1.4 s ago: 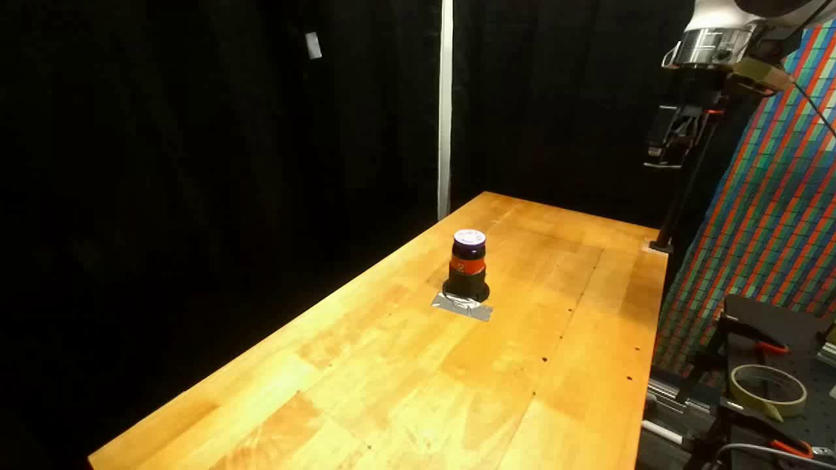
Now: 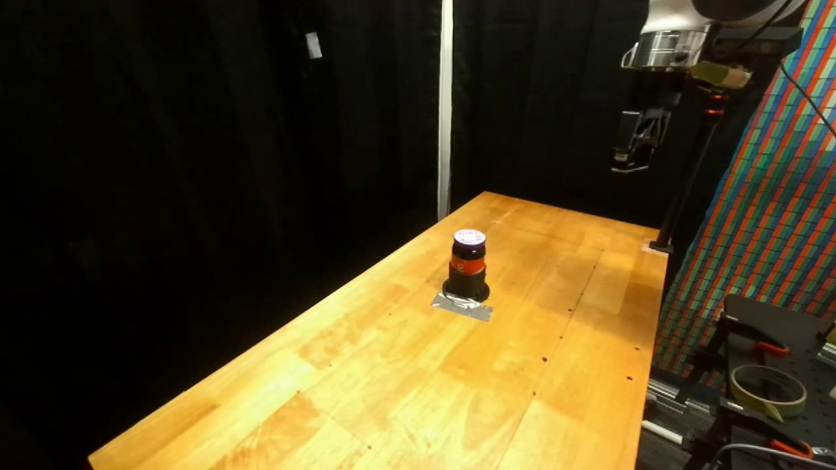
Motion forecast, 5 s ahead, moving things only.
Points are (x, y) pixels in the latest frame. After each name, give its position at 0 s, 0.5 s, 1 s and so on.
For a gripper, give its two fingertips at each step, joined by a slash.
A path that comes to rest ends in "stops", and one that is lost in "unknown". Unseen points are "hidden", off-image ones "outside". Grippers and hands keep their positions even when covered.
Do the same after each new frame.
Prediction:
thin rubber band: (630, 170) (556, 180) (503, 200) (477, 216) (459, 231) (461, 241) (469, 240) (477, 242) (482, 246) (482, 250) (475, 251)
gripper: (641, 167)/(621, 174) (566, 176)/(546, 186) (514, 196)/(491, 207) (482, 213)/(460, 226) (471, 225)/(449, 240) (471, 234)/(450, 250) (479, 232)/(459, 249) (492, 236)/(474, 252) (510, 239)/(494, 253) (511, 249)/(498, 259) (505, 255)/(501, 257)

